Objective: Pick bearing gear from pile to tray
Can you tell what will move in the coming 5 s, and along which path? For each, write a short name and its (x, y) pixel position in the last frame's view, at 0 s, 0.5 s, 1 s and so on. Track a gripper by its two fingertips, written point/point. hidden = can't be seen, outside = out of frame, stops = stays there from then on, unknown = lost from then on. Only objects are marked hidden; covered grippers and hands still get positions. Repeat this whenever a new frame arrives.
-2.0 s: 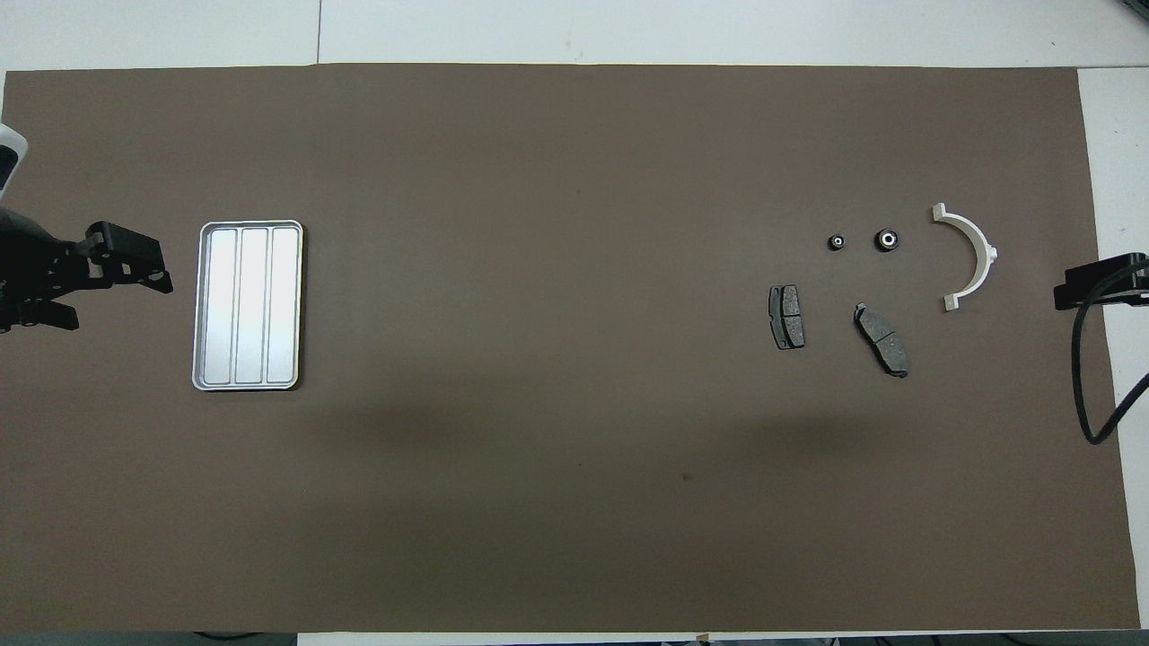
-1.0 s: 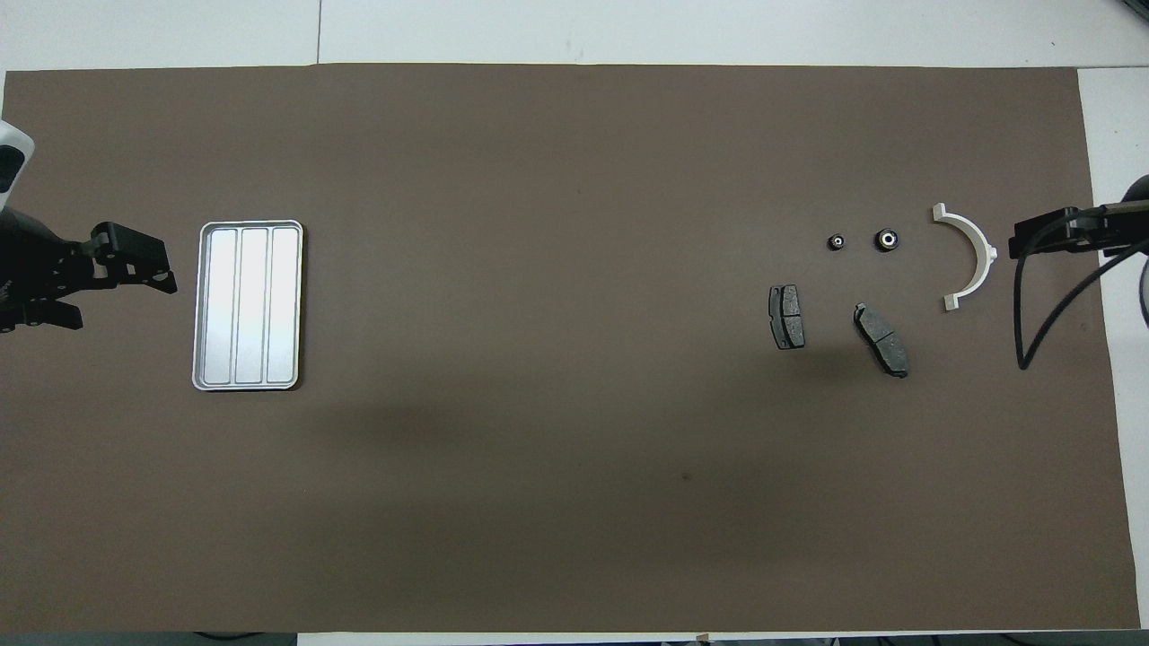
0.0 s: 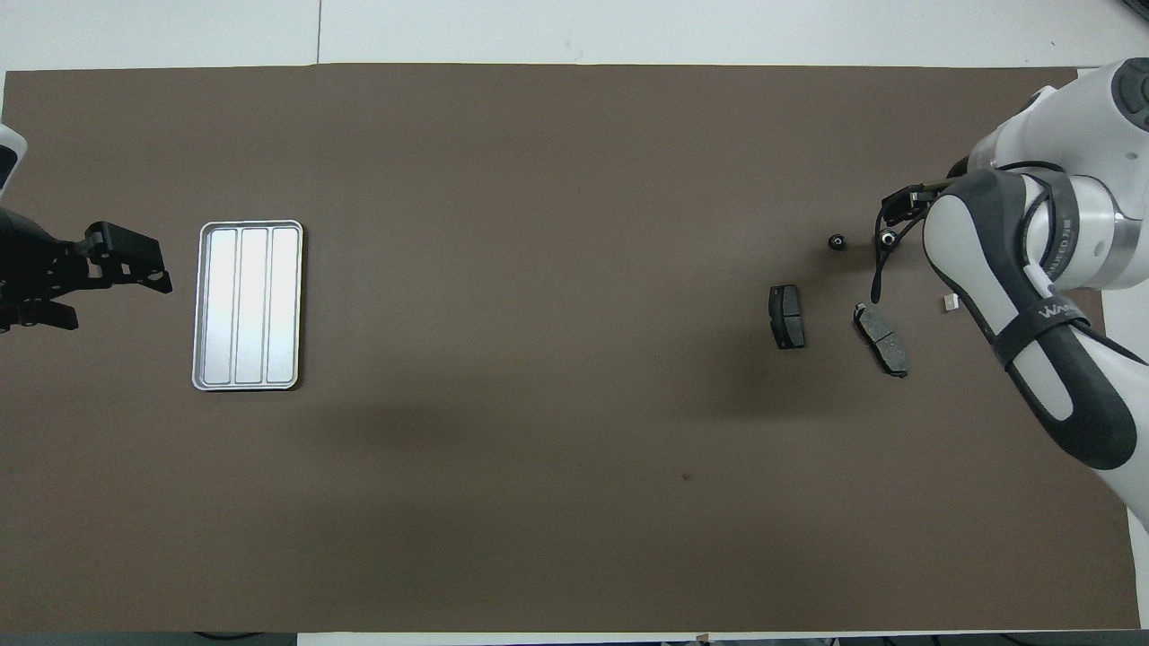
robot's left gripper: (160, 281)/(70, 316) (160, 281)/(71, 316) (159, 281)/(70, 316) (157, 281)/(68, 316) (158, 280)/(69, 314) (158, 276)/(69, 311) (159, 277)/(70, 312) (162, 280)/(74, 316) (164, 283)/(76, 319) (184, 283)/(100, 320) (239, 288)/(160, 322)
robot's right gripper: (956, 212)/(890, 218) (934, 223)/(872, 229) (930, 228)/(868, 234) (924, 232)/(863, 238) (918, 235)/(862, 240) (899, 237)/(876, 239) (896, 199)/(869, 201) (708, 255)/(678, 251) (635, 289)/(608, 285) (606, 314)/(581, 311) (588, 324)/(564, 322)

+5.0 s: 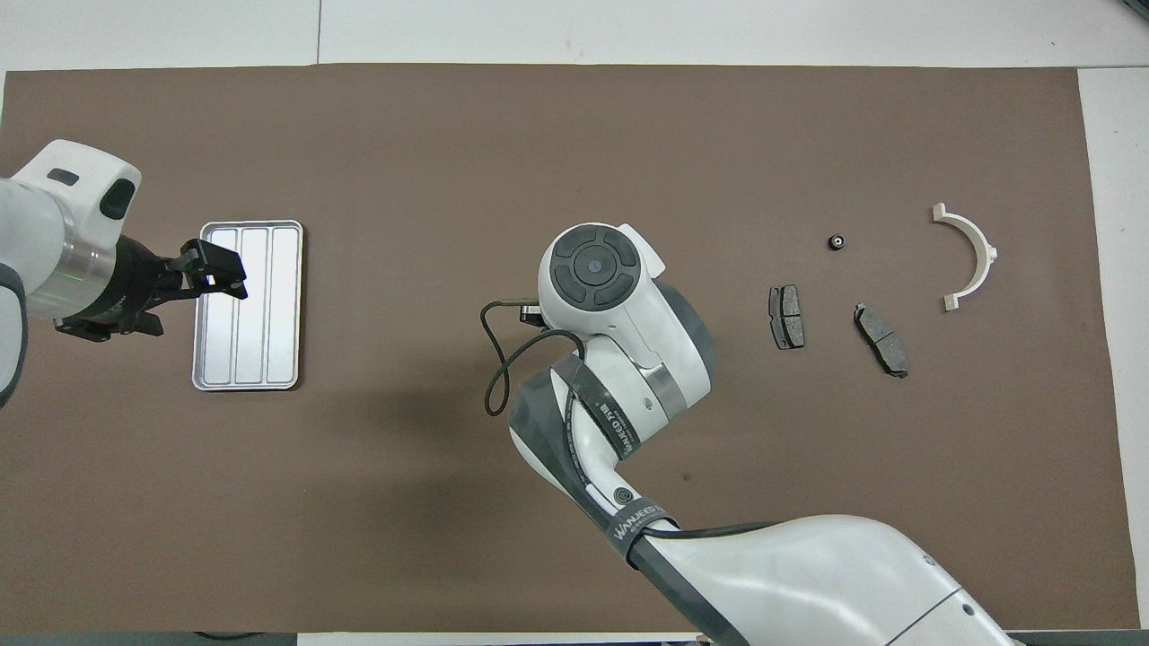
robot's left gripper: (238, 288)/(159, 322) (278, 286)/(202, 322) (307, 279)/(235, 316) (362, 273)/(294, 311) (448, 274)/(383, 311) (559, 267)/(504, 302) (597, 297)/(544, 328) (598, 303)/(549, 334) (598, 305)/(552, 335) (599, 312)/(557, 339) (595, 318)/(568, 335)
robot's right gripper: (588, 324)/(564, 322) (591, 329)/(568, 327) (595, 333)/(570, 331) (644, 298)/(586, 291) (820, 211)/(758, 215) (874, 209)/(815, 218) (868, 221)/(811, 231) (880, 225)/(824, 235) (871, 227)/(816, 237) (858, 232)/(811, 242) (844, 236)/(825, 239)

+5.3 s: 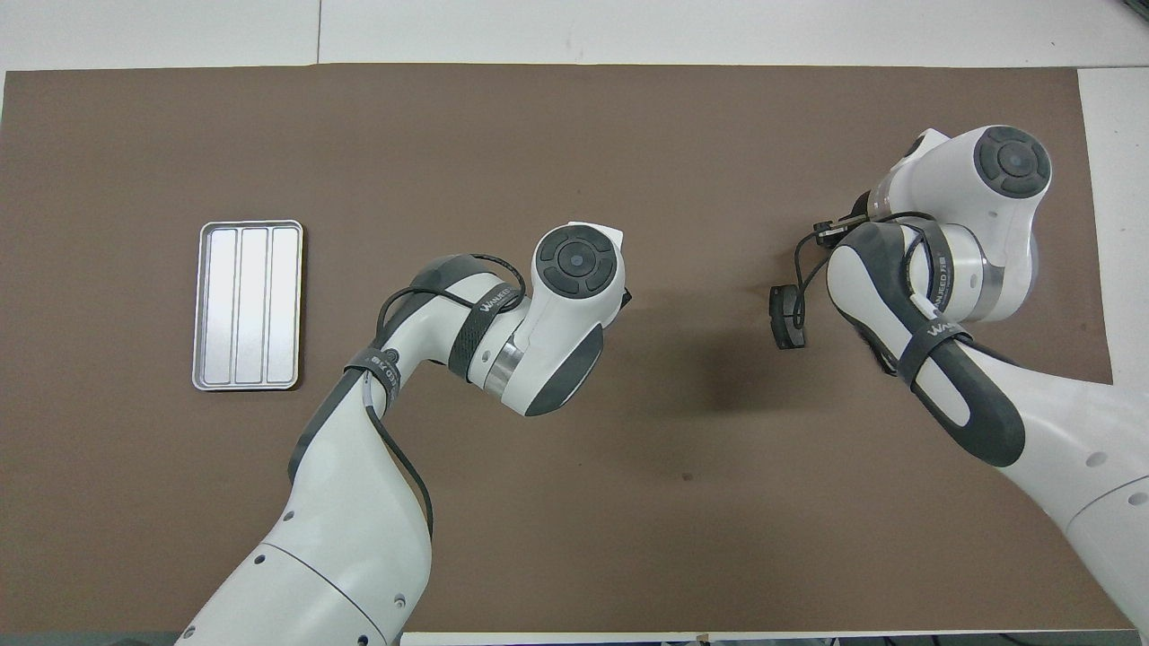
larger black bearing gear: hidden (496, 305) (388, 319) (286, 332) (256, 338) (259, 347) (264, 352) (266, 353) (267, 353) hidden hidden
robot's left gripper: (591, 320)/(572, 333) (539, 302)/(519, 315) (394, 307)/(371, 319) (283, 319)/(259, 326) (262, 327)/(239, 332) (268, 339)/(245, 344) (272, 345)/(250, 351) (276, 343)/(248, 350) (283, 326)/(238, 340) (380, 291)/(323, 318) (497, 268)/(440, 304)
robot's right gripper: (842, 236)/(827, 239) (854, 208)/(838, 212) (770, 200)/(752, 202) (606, 272)/(588, 270) (552, 312)/(536, 310) (566, 324)/(551, 322) (587, 312)/(544, 305) (700, 208)/(626, 202) (871, 155)/(793, 169) (1021, 195)/(929, 205) (1084, 240)/(983, 256)

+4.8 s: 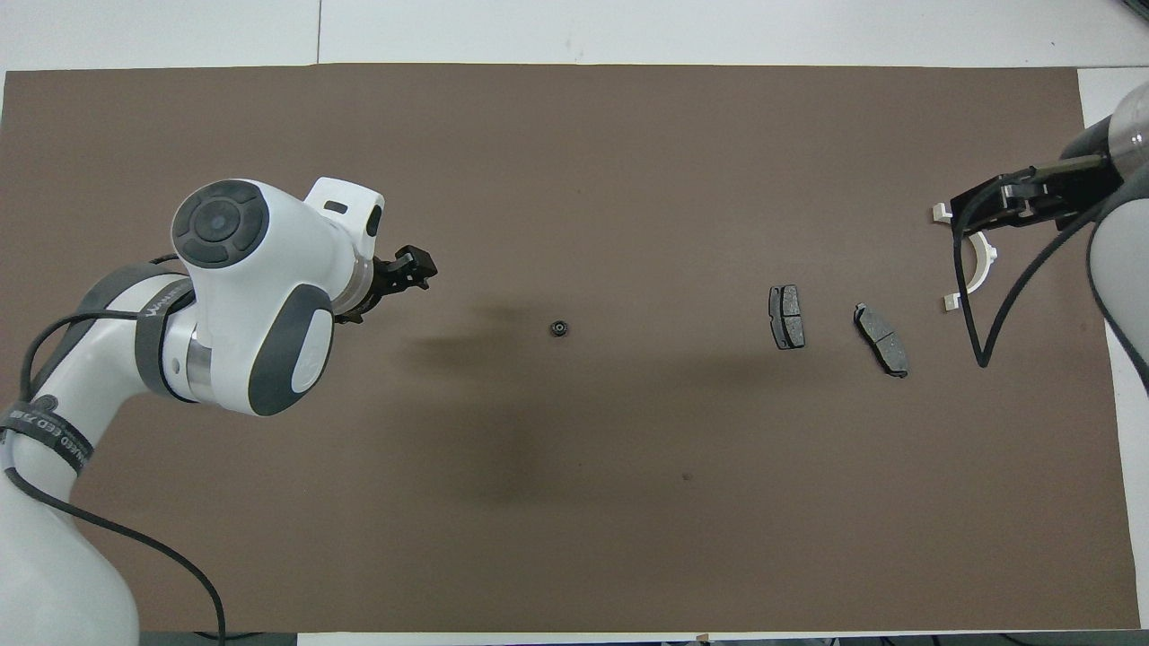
smaller black bearing gear: (560, 328) (560, 328) hidden hidden hidden hidden hidden hidden (365, 318) (252, 329) (218, 337)
robot's left gripper: (438, 272)/(378, 305) (559, 272)/(504, 305) (580, 292)/(526, 321) (580, 299)/(531, 326) (577, 312)/(538, 333) (574, 314)/(545, 331) (569, 320)/(555, 327) (512, 303)/(498, 311) (352, 311)/(335, 317) (244, 322)/(228, 326) (218, 331)/(202, 334)
robot's right gripper: (1071, 232)/(971, 244) (1088, 250)/(991, 264) (1086, 256)/(992, 266) (1092, 256)/(999, 265) (1099, 252)/(1005, 260) (1102, 248)/(1008, 256) (1102, 248)/(1008, 256) (1102, 248)/(1008, 256) (1103, 248)/(1008, 256) (1096, 272)/(1002, 279) (1096, 274)/(1003, 281)

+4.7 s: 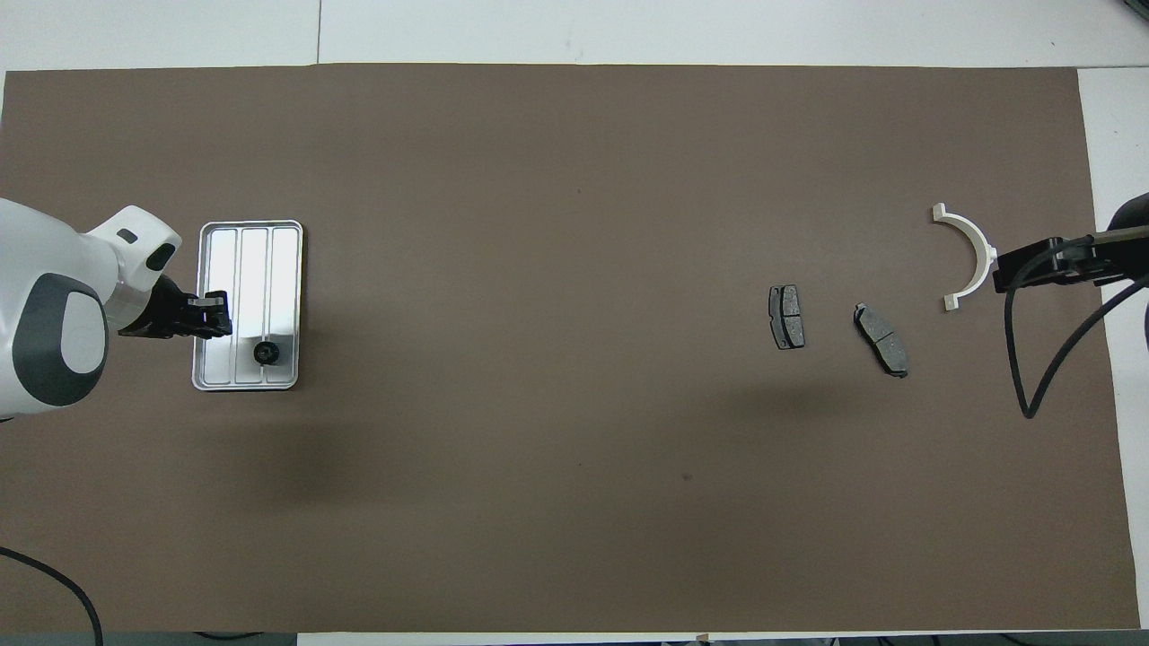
smaller black bearing gear: (217, 332) (218, 341) (219, 350) (225, 352) stops
robot's left gripper: (222, 324)/(206, 328) (219, 337)/(203, 341) (222, 343)/(206, 346) (230, 345)/(215, 349) (231, 346)/(215, 350) (236, 347)/(211, 354) (231, 332)/(184, 346) (170, 317)/(95, 335) (101, 326)/(11, 348) (109, 336)/(17, 355) (135, 313)/(46, 330)

